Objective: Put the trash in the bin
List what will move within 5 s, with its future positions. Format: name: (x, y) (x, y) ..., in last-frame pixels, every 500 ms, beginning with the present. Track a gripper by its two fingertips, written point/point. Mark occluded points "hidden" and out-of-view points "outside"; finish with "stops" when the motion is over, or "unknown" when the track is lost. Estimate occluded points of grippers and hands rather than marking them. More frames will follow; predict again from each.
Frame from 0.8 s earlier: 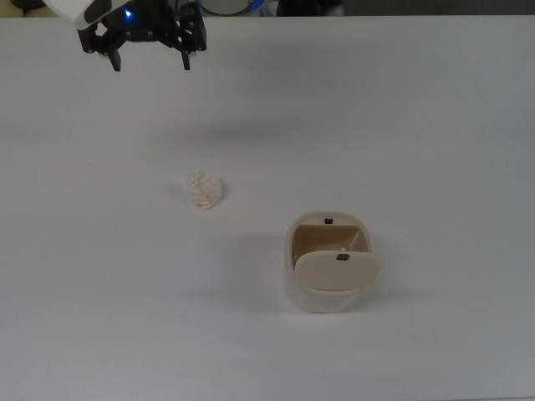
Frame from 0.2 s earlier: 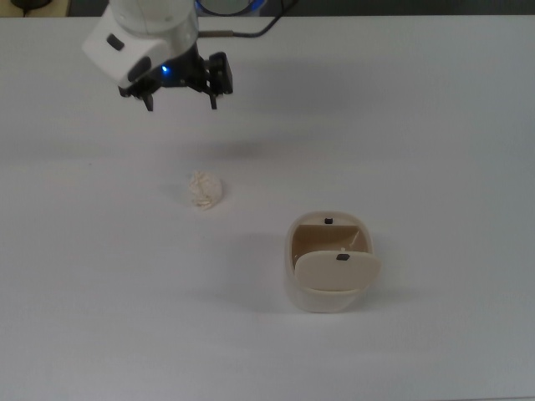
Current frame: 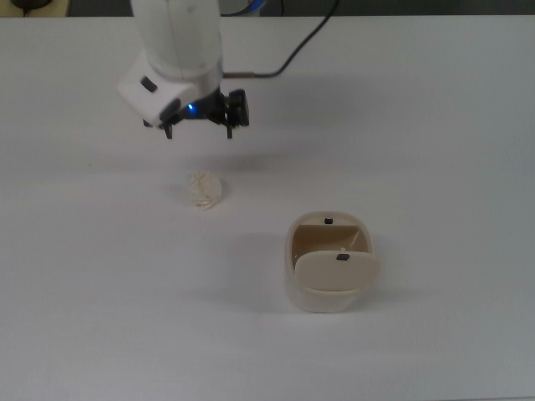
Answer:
crumpled white paper: (206, 190) (206, 190) (206, 190) (235, 175) (272, 172) (324, 207) hidden hidden hidden hidden hidden
gripper: (172, 133)/(228, 133) (186, 172)/(235, 175) (191, 187)/(224, 189) (203, 189)/(217, 191) (275, 169)/(292, 171) (329, 214)/(350, 217) (316, 206)/(370, 215) (279, 150)/(335, 158) (187, 94)/(247, 102) (150, 71)/(212, 78) (141, 70)/(202, 78)

